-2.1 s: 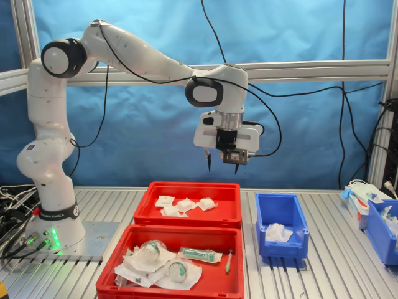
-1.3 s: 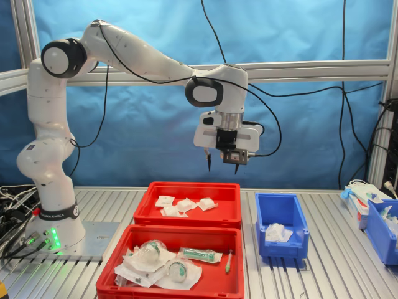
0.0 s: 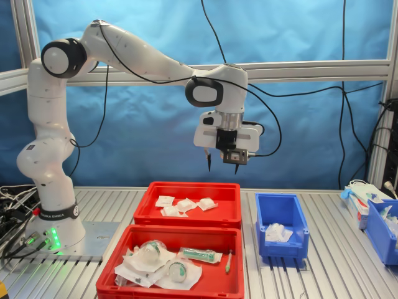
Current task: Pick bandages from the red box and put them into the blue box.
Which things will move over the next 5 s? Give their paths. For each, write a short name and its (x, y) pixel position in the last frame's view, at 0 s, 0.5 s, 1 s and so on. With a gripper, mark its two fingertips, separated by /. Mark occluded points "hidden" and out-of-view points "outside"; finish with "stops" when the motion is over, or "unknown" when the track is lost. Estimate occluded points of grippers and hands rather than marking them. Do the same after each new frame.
gripper: (211, 167)/(235, 170) (211, 167)/(235, 170) (212, 167)/(237, 169) (208, 175)/(232, 176) (209, 180)/(232, 179) (206, 192)/(227, 192) (203, 196)/(225, 196) (198, 205)/(220, 206) (193, 211)/(215, 211) (188, 212)/(210, 213) (183, 214)/(204, 214)

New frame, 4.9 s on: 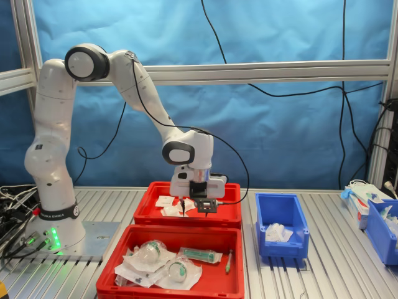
gripper: (184, 213)/(206, 214) (177, 216)/(198, 216) (175, 216)/(196, 216) (173, 215)/(193, 214) (174, 214)/(194, 213) (175, 216)/(195, 215) (173, 218)/(194, 218) (171, 220)/(192, 219) (171, 222)/(191, 221) (169, 224)/(190, 223) (173, 223)/(187, 222)

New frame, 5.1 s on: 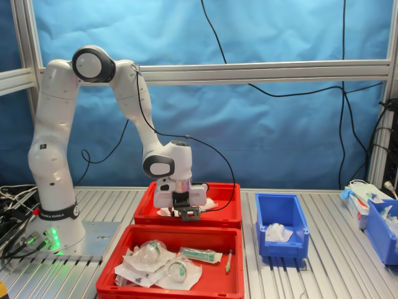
white bandage packet: (178, 219) (177, 219) (178, 218) (183, 209) (196, 187) (216, 169) (239, 166) (260, 174) (279, 179) (294, 180) (297, 180)
gripper: (174, 223)/(185, 222) (179, 223)/(182, 222) (179, 223)/(183, 223) (183, 216)/(187, 216) (196, 187)/(200, 188) (216, 168)/(220, 168) (240, 164)/(245, 164) (263, 174)/(267, 174) (281, 180)/(286, 179) (295, 180)/(300, 178) (296, 179)/(301, 177)

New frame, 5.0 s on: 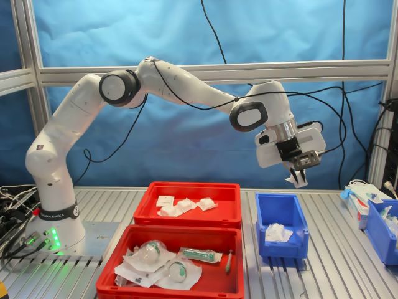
white bandage packet: (297, 180) (296, 178) (277, 230) stops
gripper: (296, 179)/(301, 177) (295, 177)/(299, 175) (290, 177)/(303, 173) (286, 178)/(307, 171) (284, 178)/(308, 171) (284, 178)/(308, 171) (277, 178)/(301, 171) (255, 176)/(278, 171) (225, 171)/(248, 168) (200, 169)/(224, 168) (193, 173)/(218, 174)

